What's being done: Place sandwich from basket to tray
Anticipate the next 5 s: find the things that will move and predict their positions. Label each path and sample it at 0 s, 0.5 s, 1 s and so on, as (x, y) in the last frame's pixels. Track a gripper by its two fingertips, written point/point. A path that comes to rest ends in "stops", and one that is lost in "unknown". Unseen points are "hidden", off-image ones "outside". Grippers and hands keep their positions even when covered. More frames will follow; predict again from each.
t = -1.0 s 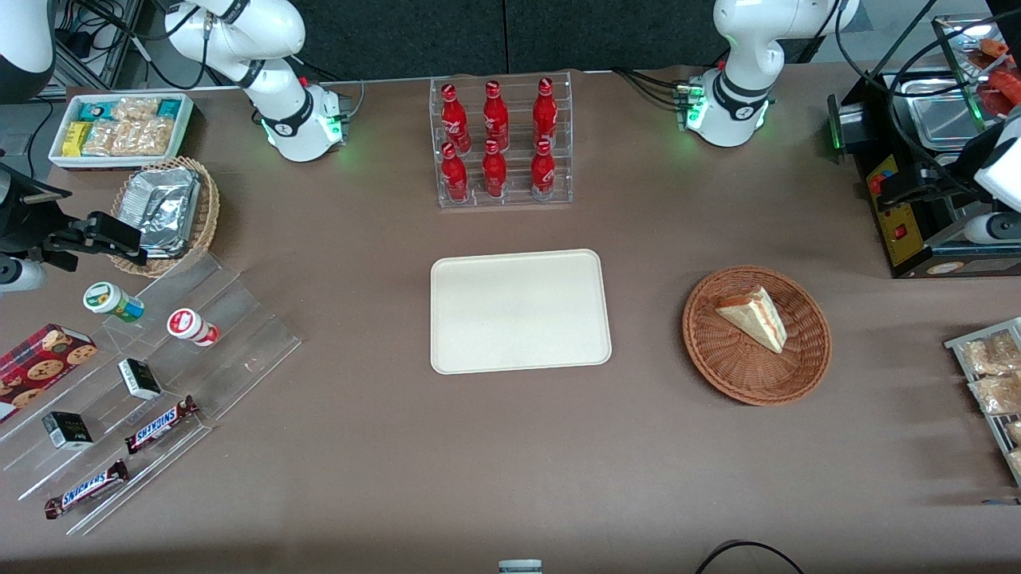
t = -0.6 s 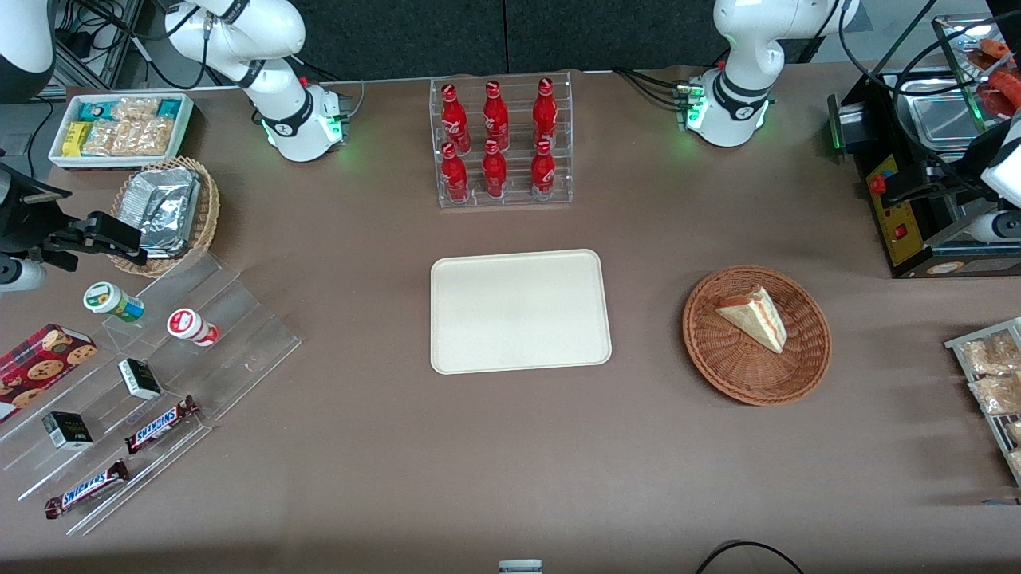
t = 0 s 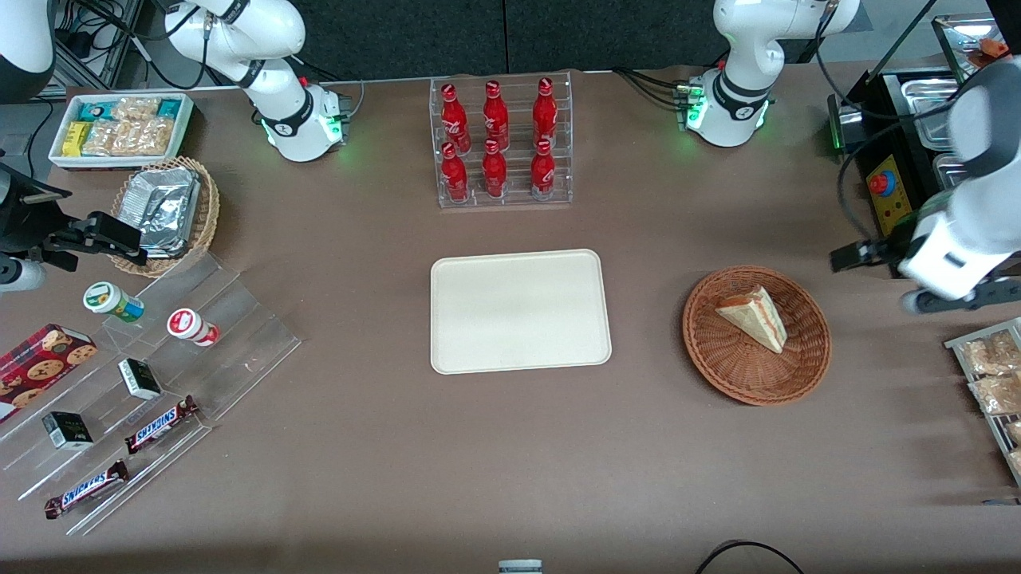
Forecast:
triangular sandwich: (755, 316) (755, 316) (755, 316) (756, 315) (757, 315) (747, 312) (675, 298) (588, 306) (548, 305) (529, 296) (523, 293)
gripper: (835, 267)/(892, 257) (785, 314)/(825, 289) (760, 321)/(791, 292) (750, 323)/(778, 295) (748, 320)/(762, 304) (755, 300)/(763, 292) (685, 267)/(693, 263) (570, 284)/(577, 282) (527, 294)/(534, 293) (519, 283)/(526, 283) (518, 281)/(531, 280)

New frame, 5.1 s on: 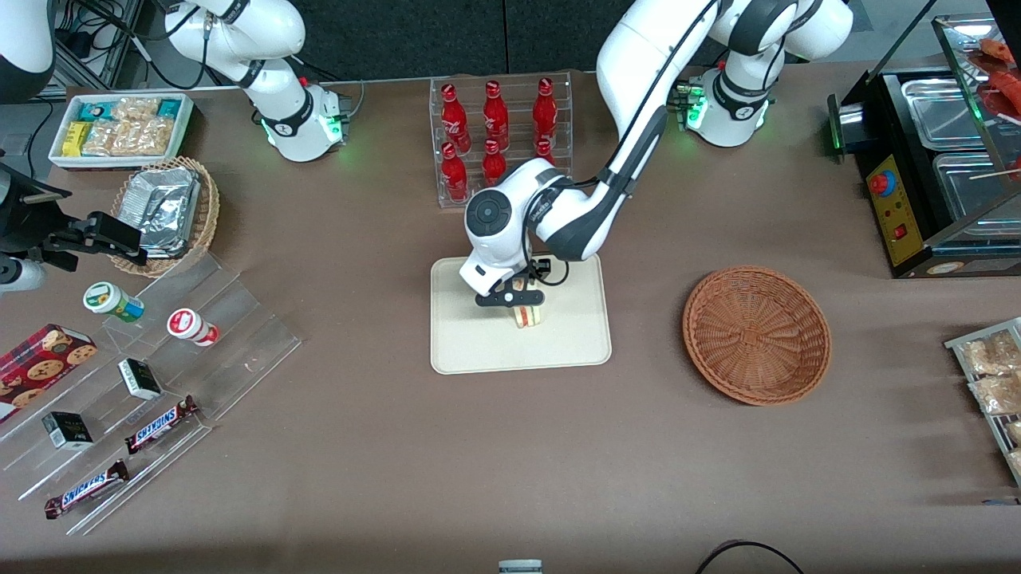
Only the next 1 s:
gripper: (513, 282)/(533, 281) (543, 282)/(590, 270) (669, 285)/(724, 268)

